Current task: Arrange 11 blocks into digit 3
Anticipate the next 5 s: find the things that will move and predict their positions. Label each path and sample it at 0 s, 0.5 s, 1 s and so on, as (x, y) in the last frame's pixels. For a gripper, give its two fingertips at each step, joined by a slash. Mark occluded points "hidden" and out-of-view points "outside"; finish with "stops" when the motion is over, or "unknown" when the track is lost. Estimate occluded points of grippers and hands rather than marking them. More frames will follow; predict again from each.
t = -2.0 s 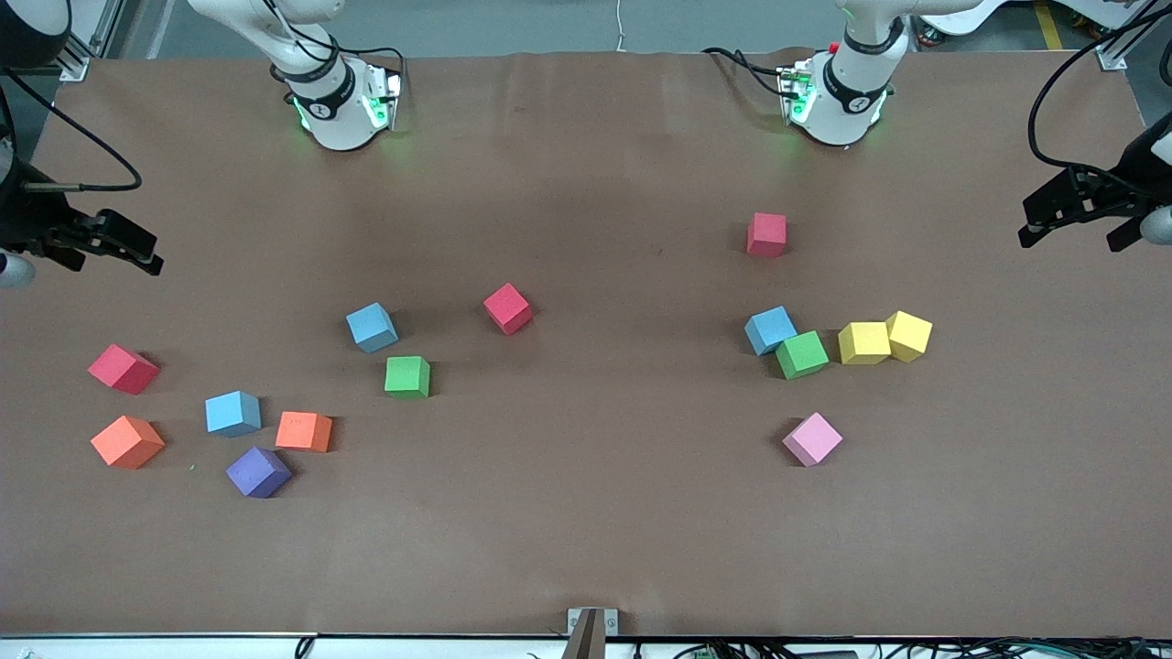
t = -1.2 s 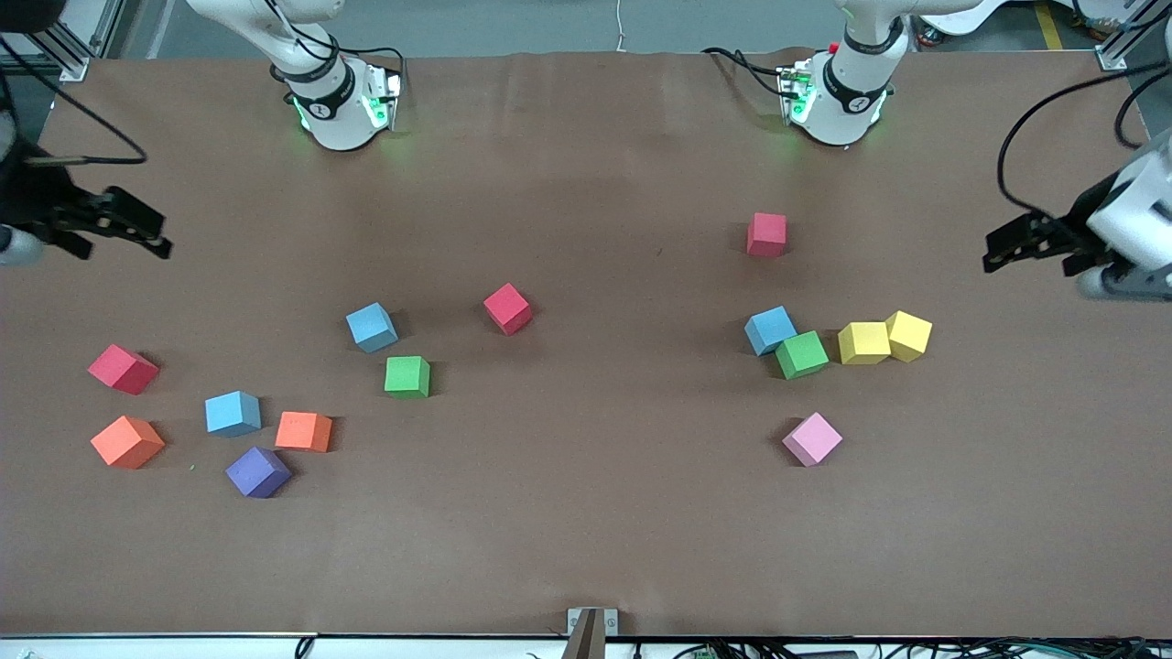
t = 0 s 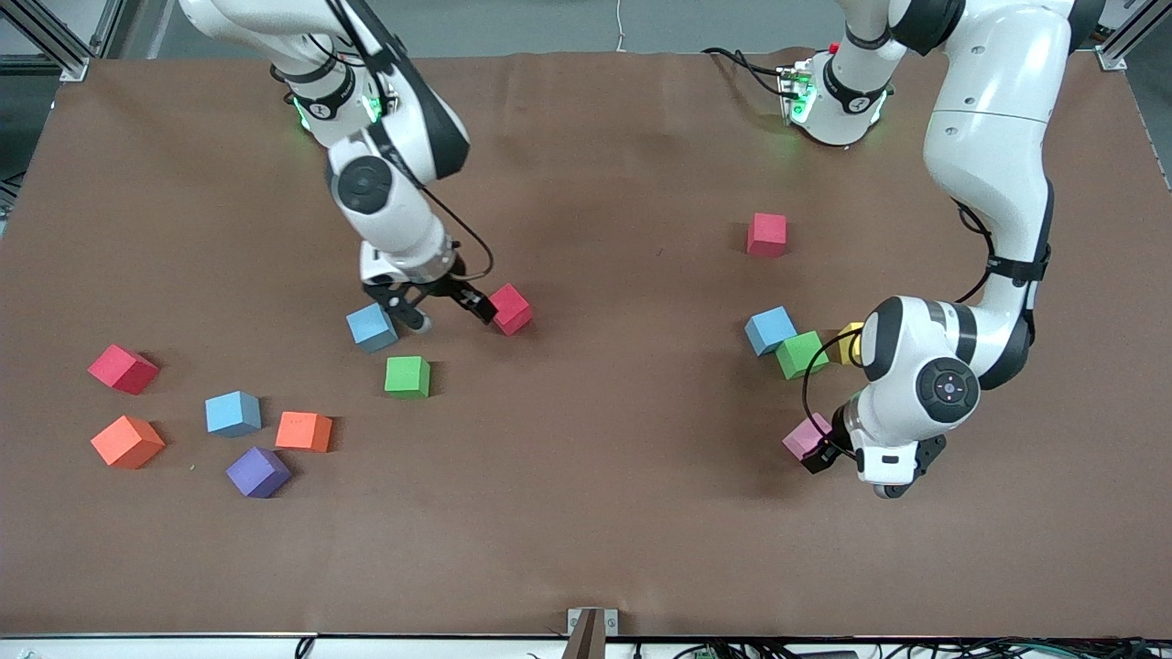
pink block: (811, 439) (809, 439) (806, 450) (786, 436) hidden (595, 233) (592, 223) (589, 223) stops
red block: (507, 308) (507, 308) (507, 309) (508, 310) (508, 307) (485, 306) (449, 311) (441, 311) (433, 311) (432, 305) (452, 284)
robot's left gripper: (810, 460)/(843, 425) (806, 461)/(835, 430) (809, 462)/(828, 443) (739, 398)/(764, 381) (618, 282)/(644, 270) (578, 231)/(603, 224) (577, 217)/(601, 213) (578, 221)/(602, 219) (574, 224)/(598, 223) (546, 225)/(590, 222) (599, 264)/(649, 255)
robot's right gripper: (452, 292)/(489, 318) (474, 292)/(505, 322) (494, 286)/(524, 316) (497, 289)/(527, 318) (498, 296)/(517, 316) (479, 288)/(503, 302) (429, 308)/(455, 319) (421, 312)/(448, 323) (417, 308)/(445, 320) (416, 294)/(439, 313) (449, 271)/(458, 299)

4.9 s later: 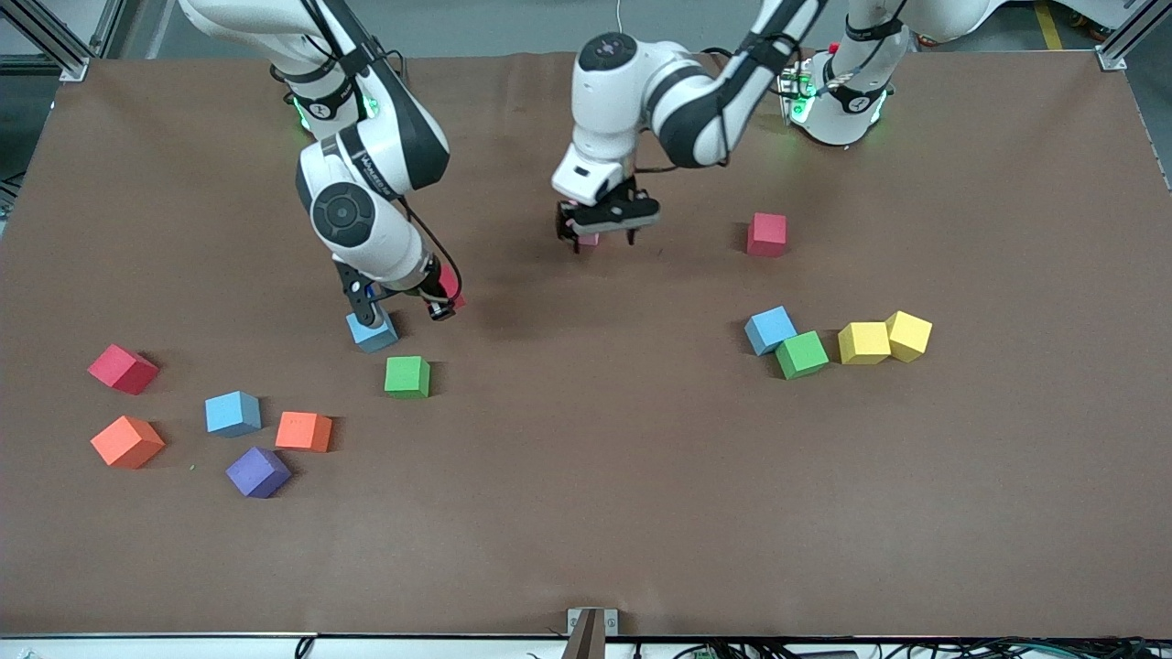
red block: (443, 289) (483, 267) (516, 252) (532, 229) (537, 227) (541, 226) (544, 225) stops
red block: (767, 234) (767, 234) hidden (767, 234) hidden hidden hidden (739, 262) (690, 276) (655, 277) (648, 258)
robot's left gripper: (579, 251)/(628, 243) (662, 277)/(711, 268) (717, 257)/(766, 251) (744, 252)/(792, 246) (745, 251)/(791, 247) (742, 247)/(783, 245) (747, 258)/(775, 256) (730, 277)/(756, 267) (677, 293)/(696, 273) (659, 310)/(669, 284) (660, 278)/(668, 251)
robot's right gripper: (437, 277)/(449, 304) (481, 253)/(485, 283) (518, 243)/(518, 271) (533, 216)/(530, 242) (537, 215)/(534, 241) (541, 213)/(537, 238) (546, 213)/(543, 238) (549, 212)/(546, 237) (552, 209)/(549, 233) (556, 207)/(551, 234) (555, 199)/(548, 238)

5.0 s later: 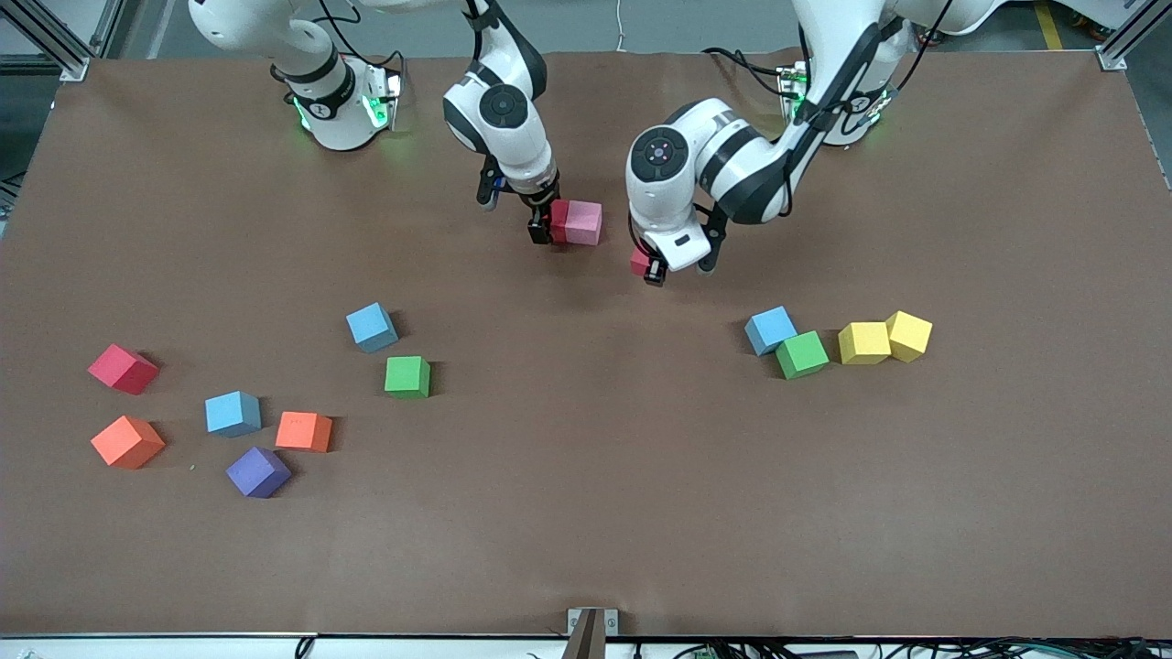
red block: (648, 258) (638, 250) (627, 243) (628, 237) (625, 232) (620, 225) stops
green block: (407, 377) (407, 377) (407, 377) (407, 377) (407, 377) (407, 377) (407, 377) (407, 377) (409, 377) (422, 375) (457, 350)
robot's left gripper: (660, 279)/(668, 251) (660, 275)/(665, 247) (639, 258)/(639, 232) (640, 251)/(639, 226) (639, 247)/(636, 222) (632, 238)/(629, 214) (628, 236)/(626, 212) (628, 237)/(625, 213) (625, 238)/(622, 214) (623, 238)/(621, 214) (623, 242)/(620, 204)
robot's right gripper: (555, 199)/(548, 238) (556, 182)/(550, 223) (537, 173)/(535, 217) (445, 259)/(462, 300) (376, 330)/(418, 352) (389, 365)/(439, 370) (375, 379)/(426, 374) (377, 383)/(426, 377) (390, 383)/(421, 379) (402, 379)/(432, 378) (435, 353)/(465, 354)

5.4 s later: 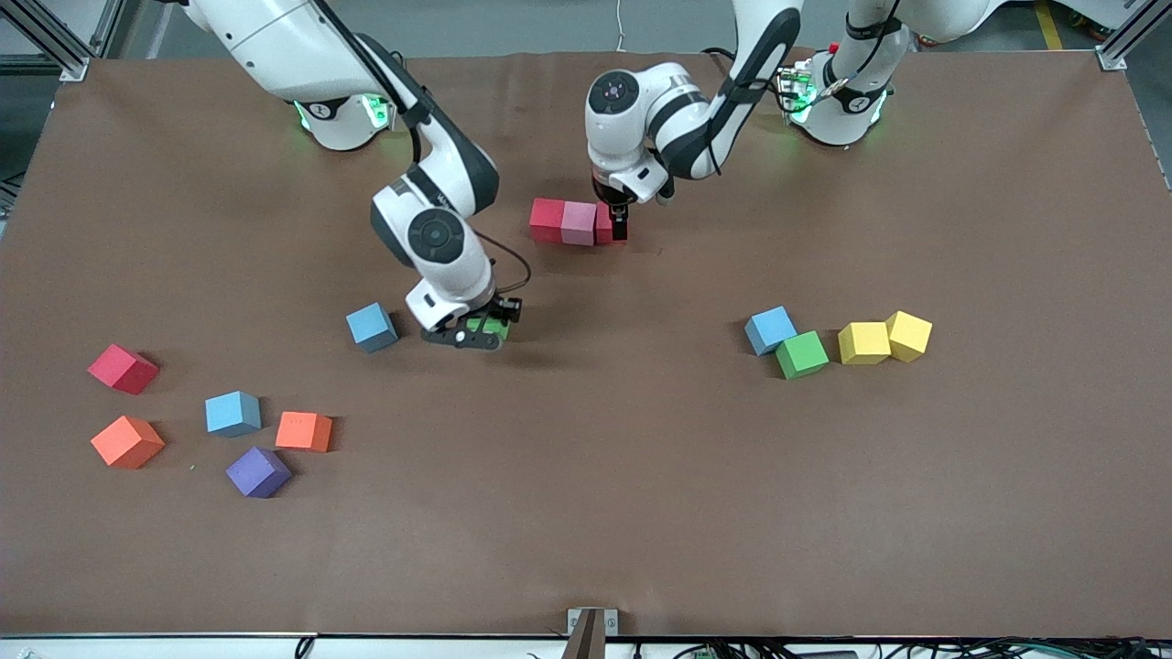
green block: (487, 326) (514, 290) (533, 268) (541, 255) stops
robot's left gripper: (619, 236)/(616, 197) (651, 238)/(651, 196) (723, 290)/(734, 246) (760, 318)/(787, 279) (754, 328)/(790, 299) (755, 338)/(793, 314) (754, 340)/(793, 317) (751, 344)/(791, 322) stops
robot's right gripper: (475, 317)/(505, 320) (497, 285)/(526, 289) (520, 265)/(548, 269) (528, 254)/(556, 256) (529, 251)/(557, 252) (529, 251)/(557, 252) (528, 251)/(556, 252) (527, 250)/(557, 251) (521, 248)/(564, 248) (517, 250)/(562, 253) (492, 256)/(541, 262)

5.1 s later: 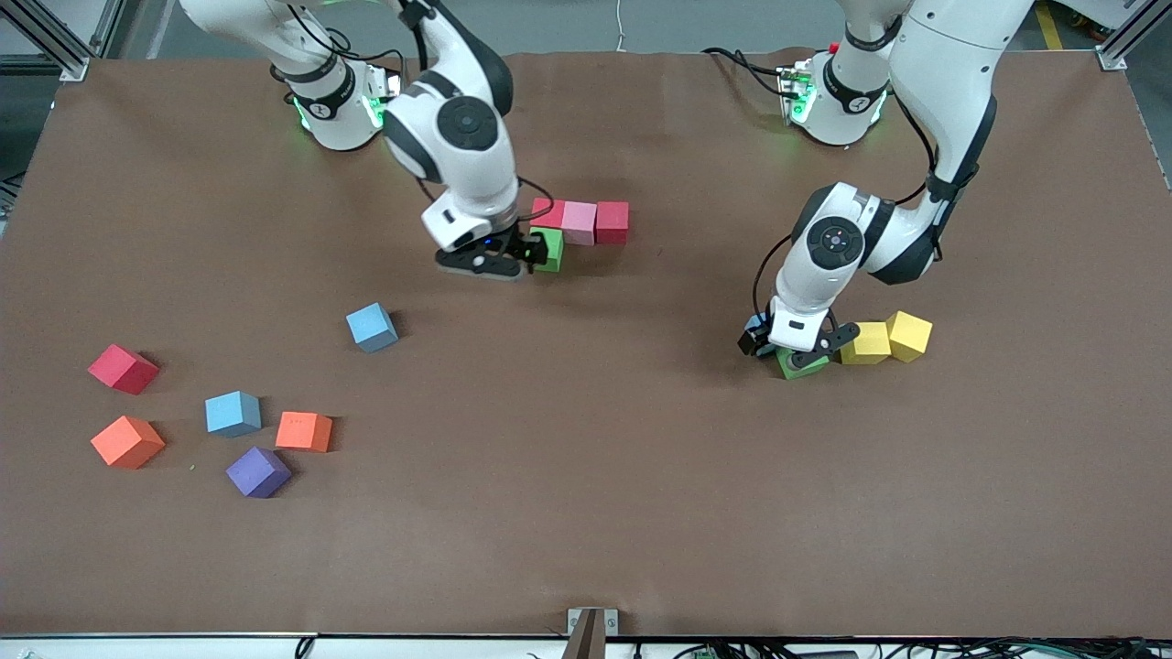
blue block: (769, 333) (768, 333) (767, 333) (761, 341) (744, 356) (704, 371) (669, 372) (659, 365) (657, 355) stops
robot's left gripper: (752, 351)/(791, 330) (752, 351)/(791, 330) (755, 350)/(786, 333) (755, 359)/(777, 341) (751, 378)/(768, 353) (710, 390)/(721, 360) (672, 393)/(679, 362) (666, 382)/(667, 350) stops
robot's right gripper: (478, 261)/(529, 269) (365, 322)/(419, 328) (295, 362)/(349, 367) (302, 369)/(350, 376) (330, 332)/(371, 352) (350, 310)/(379, 343) (364, 304)/(385, 339) (362, 302)/(383, 339) (366, 304)/(385, 340) (362, 308)/(380, 344) (367, 319)/(379, 341)

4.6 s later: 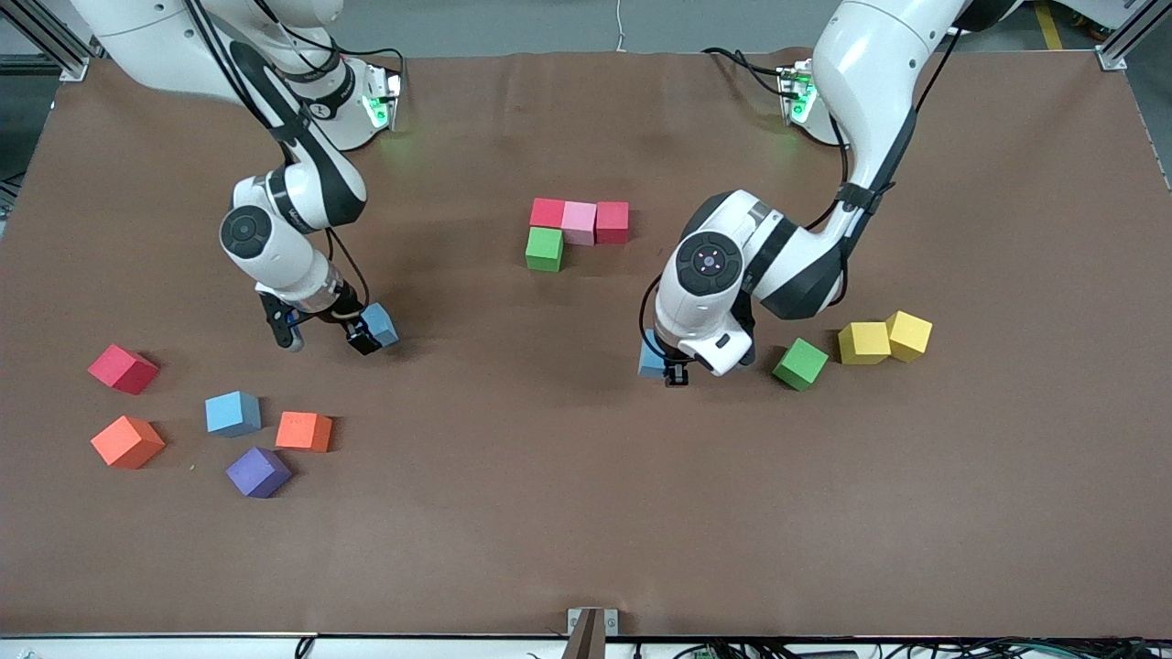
blue block: (657, 355) (657, 355) (657, 355) (657, 355) (655, 351) (639, 338) (627, 328) (617, 321) (609, 315) (595, 307) (580, 302)
blue block: (372, 328) (377, 328) (411, 329) (504, 304) (529, 287) (535, 284) stops
robot's left gripper: (669, 374)/(668, 341) (669, 374)/(667, 342) (669, 374)/(667, 342) (669, 374)/(667, 341) (666, 372)/(665, 339) (647, 356)/(645, 324) (636, 346)/(633, 315) (626, 338)/(623, 307) (623, 335)/(620, 304) (605, 323)/(603, 294) (589, 318)/(587, 290)
robot's right gripper: (359, 311)/(376, 346) (369, 320)/(380, 341) (397, 323)/(416, 340) (489, 302)/(515, 307) (517, 289)/(543, 291) (524, 287)/(549, 288) (527, 283)/(552, 284) (519, 279)/(563, 280) (508, 287)/(554, 290) (450, 289)/(500, 292) (343, 339)/(394, 342)

